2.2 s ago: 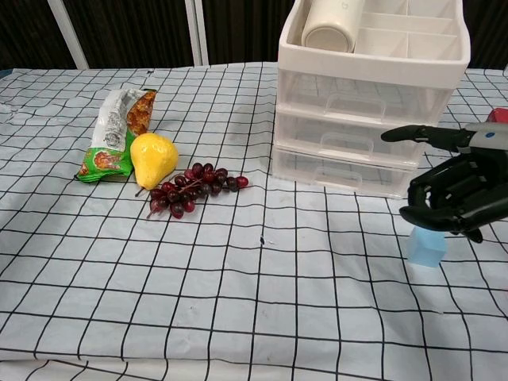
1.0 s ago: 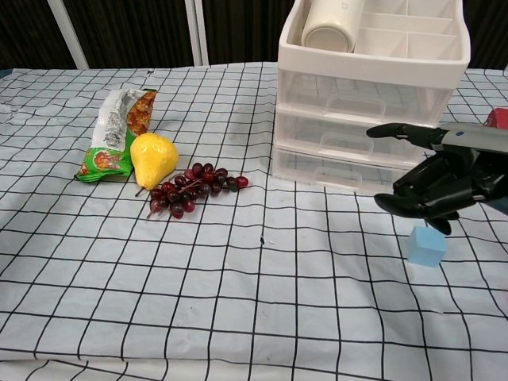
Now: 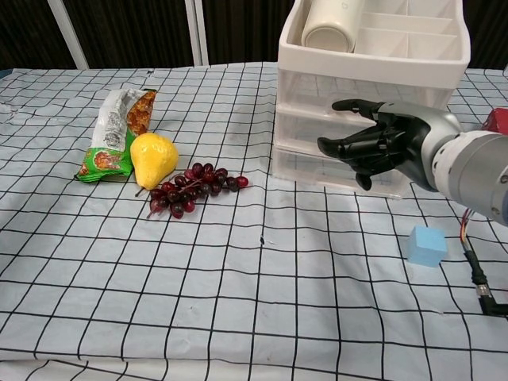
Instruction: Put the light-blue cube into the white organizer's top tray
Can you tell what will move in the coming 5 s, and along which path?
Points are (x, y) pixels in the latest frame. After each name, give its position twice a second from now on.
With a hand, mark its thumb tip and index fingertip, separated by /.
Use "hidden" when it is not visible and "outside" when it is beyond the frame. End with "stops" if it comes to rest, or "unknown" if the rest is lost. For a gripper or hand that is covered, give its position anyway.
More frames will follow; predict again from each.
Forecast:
clear plastic drawer: (364, 89) (354, 90) (354, 91) (353, 94) (353, 94) (353, 95) (350, 101) (345, 114) (344, 121) stops
white drawer organizer: (367, 95) (358, 98) (359, 98) (359, 98) (359, 98) (359, 98) (358, 99) (355, 102) stops
cream cylindrical bottle: (333, 20) (322, 21) (323, 21) (323, 21) (323, 21) (323, 21) (321, 22) (318, 23) stops
right robot hand: (318, 141)/(332, 106) (310, 130)/(313, 112) (312, 134)/(313, 118) (316, 153)/(309, 130) (345, 141)/(334, 96) (372, 134)/(362, 90) (373, 138)/(361, 107) (374, 150)/(364, 108) (380, 172)/(380, 85) outside outside

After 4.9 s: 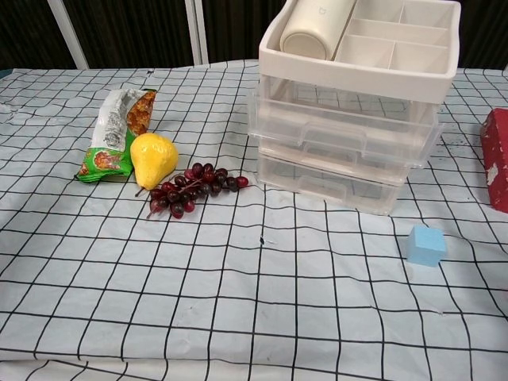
light-blue cube: (427, 246) (427, 246) (427, 246) (427, 246) (428, 246) (449, 184) (487, 79) (410, 90) (382, 87) (391, 93) (394, 109)
right robot hand: outside (469, 279)/(451, 216) (434, 267)/(423, 221) (425, 259)/(419, 226) (424, 254)/(420, 227) outside outside (410, 97)/(403, 60) (379, 94)/(375, 61) (387, 100)/(384, 69) (398, 111)/(401, 90)

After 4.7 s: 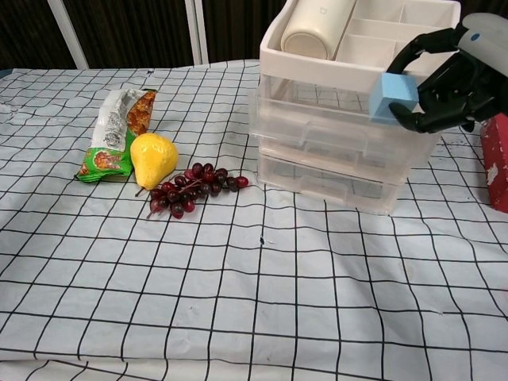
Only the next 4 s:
light-blue cube: (394, 98) (395, 117) (395, 131) (395, 131) (396, 130) (399, 118) (404, 107) stops
clear plastic drawer: (344, 121) (344, 121) (344, 121) (344, 121) (345, 119) (351, 102) (359, 95) stops
white drawer organizer: (354, 106) (354, 106) (354, 106) (354, 106) (354, 106) (355, 104) (362, 100) stops
cream cylindrical bottle: (317, 25) (317, 25) (317, 25) (317, 25) (317, 25) (318, 25) (325, 24) stops
right robot hand: (390, 106)/(387, 75) (404, 115)/(410, 100) (408, 137)/(420, 135) (361, 193)/(372, 192) (306, 174)/(315, 173) (303, 143)/(311, 143) (325, 146)/(333, 146) outside outside

